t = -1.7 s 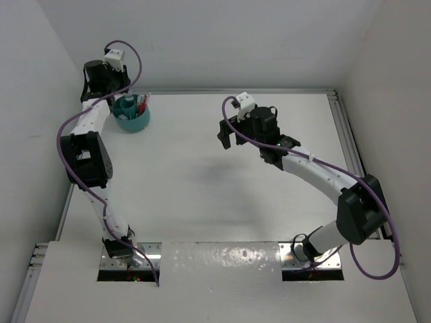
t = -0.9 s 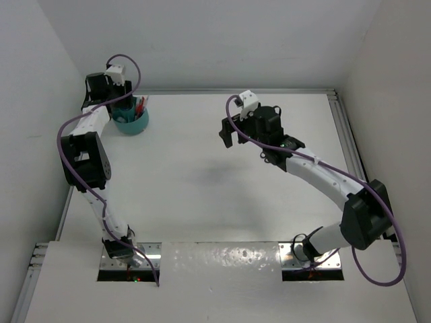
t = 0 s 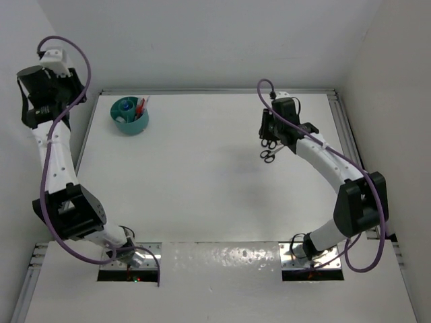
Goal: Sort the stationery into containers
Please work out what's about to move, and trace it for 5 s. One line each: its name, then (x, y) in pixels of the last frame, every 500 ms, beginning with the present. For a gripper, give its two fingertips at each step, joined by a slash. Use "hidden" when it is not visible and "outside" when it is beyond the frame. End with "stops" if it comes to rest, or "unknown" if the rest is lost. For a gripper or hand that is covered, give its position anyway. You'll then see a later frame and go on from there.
larger black-handled scissors: (271, 137) (271, 137) (271, 137) (271, 137) (271, 137) (271, 137) (271, 138) (260, 134) (227, 124) (210, 126) (201, 131)
robot's left gripper: (76, 89)/(86, 88) (81, 115)/(89, 115) (115, 109)/(124, 109) (137, 121)/(146, 122) (136, 124)/(145, 124) (133, 125)/(143, 125) (130, 126)/(140, 125) (147, 129)/(158, 141) (190, 135)/(189, 148) (204, 139)/(201, 148) (200, 136)/(199, 142)
robot's right gripper: (261, 132)/(267, 132) (269, 126)/(276, 127) (282, 127)/(287, 129) (279, 137)/(287, 139) (271, 137)/(276, 138) (270, 142)/(275, 143) (272, 144)/(273, 144) (266, 141)/(268, 141) (228, 132)/(230, 132) (207, 134)/(208, 134) (202, 138)/(204, 138)

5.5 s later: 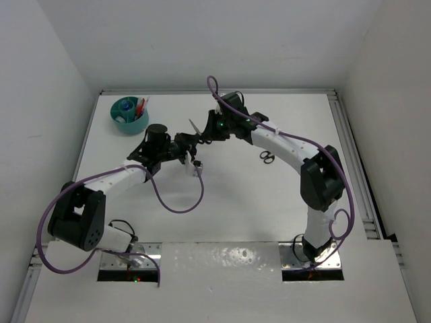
larger black-handled scissors: (200, 134) (198, 138) (197, 136) (156, 85) (114, 84) (106, 88) (114, 96) (114, 99) (111, 98) (118, 96) (126, 94)
robot's left gripper: (200, 137)/(199, 139) (199, 140)/(199, 142) (196, 143)/(196, 146) (144, 68)/(147, 69) (92, 73)/(95, 73) (97, 82)/(99, 82) (108, 95)/(110, 95) (105, 97)/(117, 98) (91, 83)/(108, 86) (97, 71)/(115, 76) (112, 75)/(129, 81)
robot's right gripper: (203, 138)/(205, 138) (209, 131)/(216, 131) (223, 117)/(232, 118) (244, 117)/(253, 119) (245, 118)/(253, 120) (245, 118)/(254, 120) (247, 120)/(256, 122) (251, 120)/(264, 124) (268, 158)/(274, 160) (270, 157)/(275, 160) (268, 154)/(272, 157)

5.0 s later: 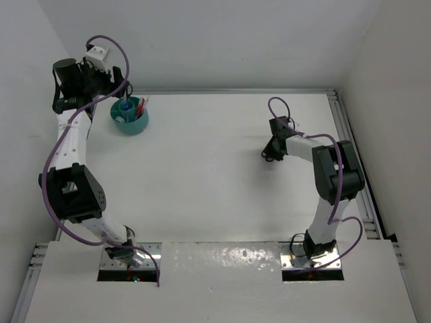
smaller black-handled scissors: (271, 153) (270, 152) (269, 150) (267, 149) (267, 149) (268, 152) (270, 156) (267, 156) (262, 154) (249, 151) (234, 147)
robot's left gripper: (112, 75)/(129, 82) (114, 75)/(130, 81) (132, 90)/(145, 101) (151, 107)/(162, 123) (151, 107)/(164, 123) (152, 104)/(166, 120) (153, 104)/(167, 120) (168, 115)/(178, 134) (202, 140)/(202, 159) (218, 151)/(216, 159) (218, 147)/(215, 156)
robot's right gripper: (268, 153)/(272, 156) (271, 155)/(271, 155) (260, 158)/(261, 158) (261, 146)/(267, 148) (265, 151)/(270, 154) (268, 151)/(270, 152) (269, 157)/(272, 158) (266, 162)/(268, 163) (261, 158)/(264, 158) (247, 154)/(250, 155) (226, 145)/(229, 145)

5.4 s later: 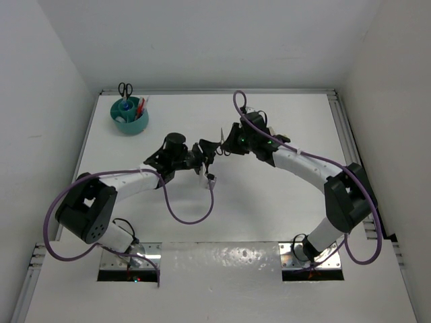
smaller black-handled scissors: (223, 144) (222, 145) (222, 145) (214, 143) (199, 99) (157, 73) (113, 69) (98, 66) (108, 81) (118, 91) (122, 96)
robot's left gripper: (219, 146)/(216, 154) (219, 149)/(218, 152) (219, 149)/(219, 151) (212, 145)/(212, 147) (195, 99)/(196, 101) (154, 74)/(156, 75) (103, 74)/(106, 73) (99, 70)/(101, 70) (105, 84)/(107, 84) (112, 94)/(114, 95) (112, 99)/(121, 100)
robot's right gripper: (223, 147)/(225, 147) (222, 147)/(224, 148) (221, 144)/(226, 144) (244, 123)/(251, 124) (266, 141)/(274, 143) (265, 141)/(273, 143) (262, 138)/(269, 140) (257, 136)/(265, 138) (258, 139)/(266, 141) (260, 141)/(268, 143) (262, 142)/(270, 144)

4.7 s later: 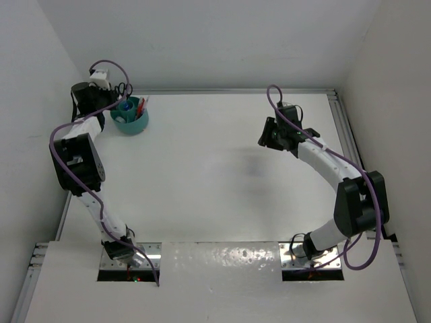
off-white eraser: hidden hidden (271, 132) (271, 132) (271, 132) (271, 132) (273, 133) (274, 138) (264, 138) (234, 132) (209, 131)
robot's left gripper: (113, 95)/(116, 96) (109, 94)/(121, 95) (117, 70)/(130, 74) (151, 73)/(164, 79) (170, 94)/(182, 101) (164, 103)/(177, 109) (157, 98)/(171, 103) (156, 94)/(170, 99) (164, 101)/(176, 107) (186, 115)/(193, 131) (194, 121)/(201, 134)
robot's right gripper: (260, 142)/(268, 144) (263, 141)/(272, 143) (276, 133)/(285, 135) (275, 132)/(283, 133) (271, 143)/(282, 145) (270, 132)/(281, 134) (270, 132)/(275, 134) (273, 138)/(276, 139) (270, 143)/(273, 144) (231, 140)/(233, 139) (208, 134)/(211, 132)

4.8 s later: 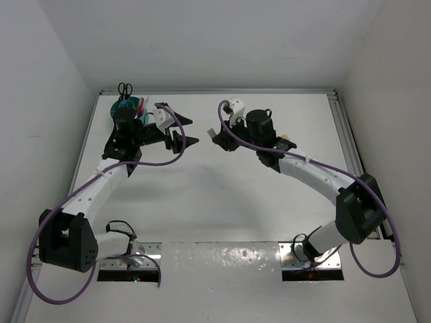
off-white eraser: (213, 134) (204, 127) (203, 127) (203, 127) (184, 110) (147, 80) hidden hidden hidden hidden hidden
robot's left gripper: (193, 122)/(199, 139) (194, 122)/(201, 129) (198, 122)/(204, 127) (202, 123)/(204, 125) (181, 104)/(183, 105) (131, 59)/(134, 59) (130, 80)/(133, 81) (133, 90)/(135, 90) (132, 94)/(134, 94) (130, 93)/(136, 94) (131, 73)/(139, 75)
robot's right gripper: (214, 139)/(217, 137) (205, 131)/(208, 129) (203, 132)/(206, 129) (204, 131)/(207, 129) (198, 139)/(218, 125) (211, 141)/(232, 129) (216, 143)/(237, 132) (218, 145)/(240, 135) (221, 147)/(242, 136) (224, 145)/(246, 135) (269, 131)/(286, 129)

